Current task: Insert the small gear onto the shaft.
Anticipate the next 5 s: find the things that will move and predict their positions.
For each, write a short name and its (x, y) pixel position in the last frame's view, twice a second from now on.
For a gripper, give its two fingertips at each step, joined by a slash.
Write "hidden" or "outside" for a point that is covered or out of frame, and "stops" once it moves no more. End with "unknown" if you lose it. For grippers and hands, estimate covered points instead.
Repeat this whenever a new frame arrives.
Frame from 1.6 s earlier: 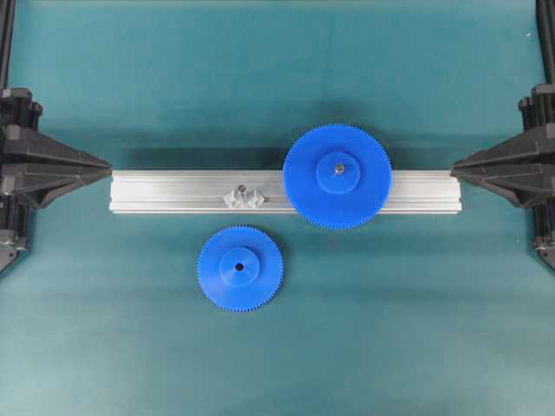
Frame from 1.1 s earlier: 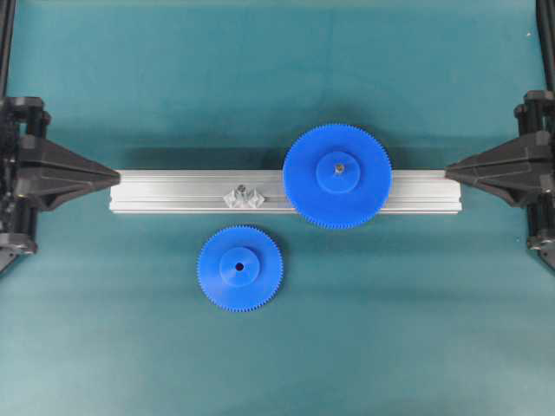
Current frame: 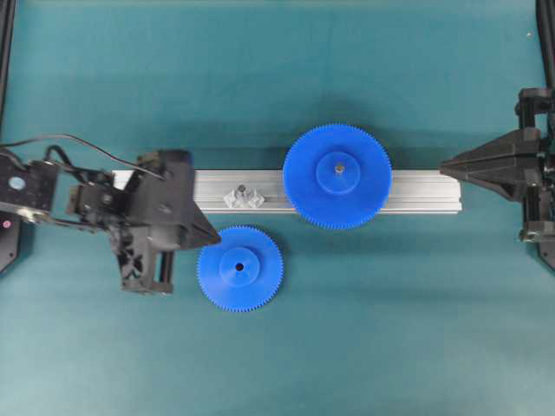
robot's left gripper: (212, 237)/(212, 239) (226, 248)/(226, 250) (233, 254)/(232, 256) (241, 265)/(241, 268) (243, 267)/(243, 270) (243, 267)/(243, 269) (241, 267)/(241, 269) (246, 248)/(240, 288) (248, 240)/(242, 299) (244, 239)/(239, 297) (240, 235)/(235, 293)

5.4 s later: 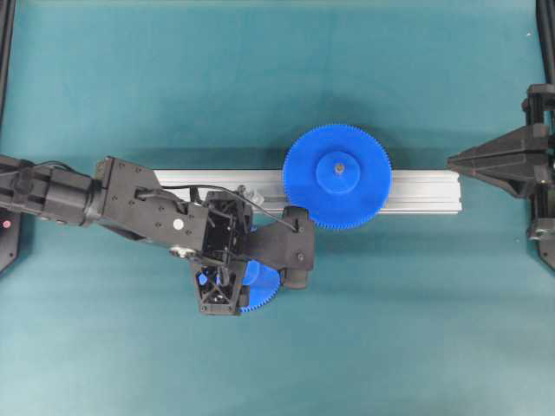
small blue gear: (240, 269) (240, 269) (240, 269) (240, 269) (240, 269) (240, 269) (240, 269) (240, 269) (246, 267) (251, 252) (254, 233)
robot's left gripper: (242, 236)/(238, 293) (244, 237)/(240, 294) (245, 238)/(241, 294) (246, 238)/(242, 295) (246, 238)/(242, 295) (244, 246)/(241, 289) (244, 246)/(241, 289) (245, 246)/(241, 289) (255, 245)/(252, 288) (262, 237)/(255, 283) (265, 205)/(257, 253)

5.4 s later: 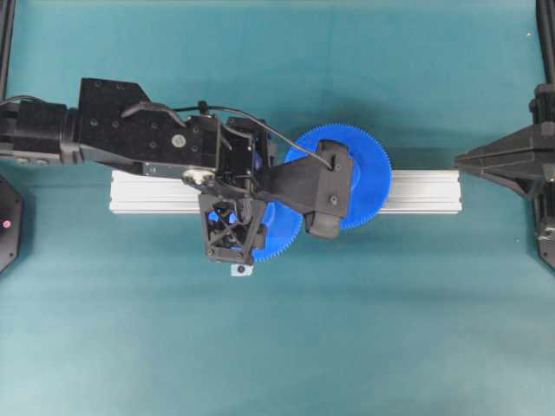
small blue gear: (258, 217) (252, 191) (244, 188) stops
robot's left gripper: (261, 182)/(254, 231) (255, 154)/(250, 203) (246, 155)/(243, 202) (243, 163)/(240, 209) (246, 168)/(243, 213) (237, 163)/(235, 207) (236, 160)/(234, 204) (234, 160)/(232, 204) (232, 160)/(231, 204) (231, 160)/(229, 210) (227, 163)/(224, 214)

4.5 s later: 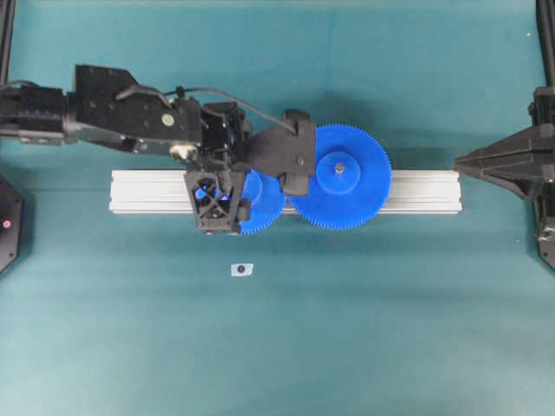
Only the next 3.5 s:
robot's left gripper: (231, 160)/(229, 211) (227, 163)/(224, 214) (238, 158)/(236, 210) (239, 156)/(237, 208) (241, 146)/(240, 200) (239, 130)/(238, 188) stops

